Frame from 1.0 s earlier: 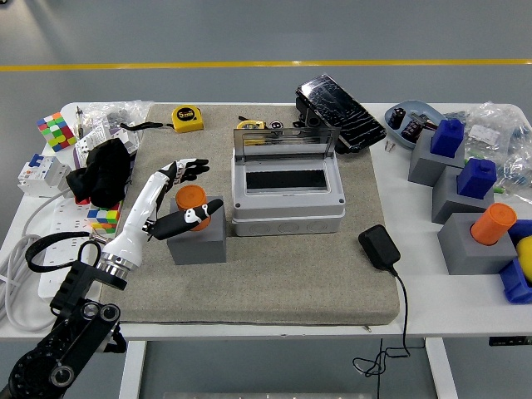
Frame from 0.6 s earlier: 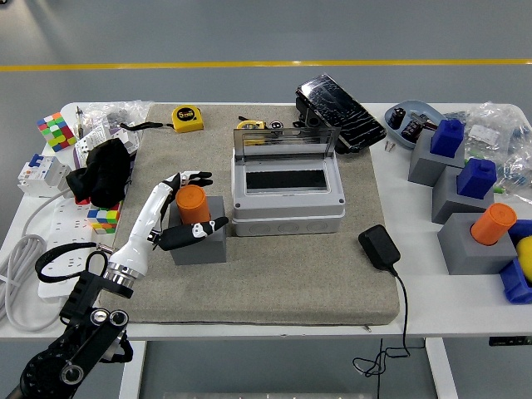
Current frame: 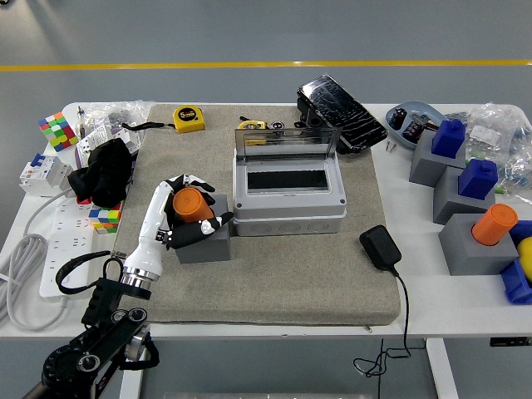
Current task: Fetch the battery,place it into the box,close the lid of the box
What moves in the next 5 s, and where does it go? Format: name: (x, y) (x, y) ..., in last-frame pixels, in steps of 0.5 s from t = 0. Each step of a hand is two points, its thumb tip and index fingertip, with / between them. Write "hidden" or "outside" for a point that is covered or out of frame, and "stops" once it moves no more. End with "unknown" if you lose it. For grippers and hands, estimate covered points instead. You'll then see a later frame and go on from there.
orange cylindrical battery: (194, 207) (191, 204) (207, 189) (272, 184) (283, 177) (274, 178) (270, 185) hidden (286, 171) stops
white and black robot hand: (232, 214)/(214, 190) (230, 206)/(210, 199) (252, 195)/(229, 186) (310, 212)/(299, 186) (309, 207)/(311, 175) (303, 207)/(304, 176) (315, 207)/(319, 159) (327, 197)/(329, 153) (333, 161)/(326, 120) (329, 139)/(311, 97) (336, 168)/(319, 131)

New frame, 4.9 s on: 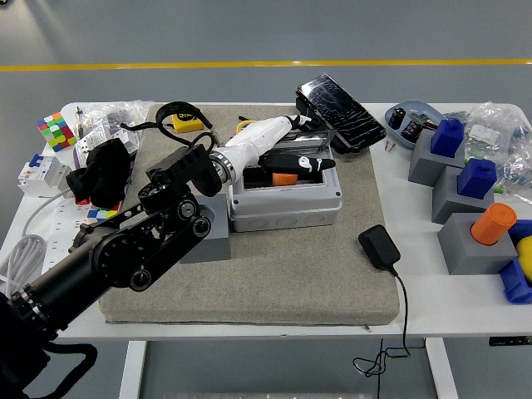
transparent hinged box lid: (283, 144) (283, 162) stops
white and black robot hand: (335, 163)/(318, 126) (339, 191)/(323, 153) (335, 158)/(323, 116) (214, 105)/(210, 74) (150, 104)/(144, 79) (141, 102)/(135, 77) (136, 101)/(130, 80) (138, 103)/(133, 81) stops

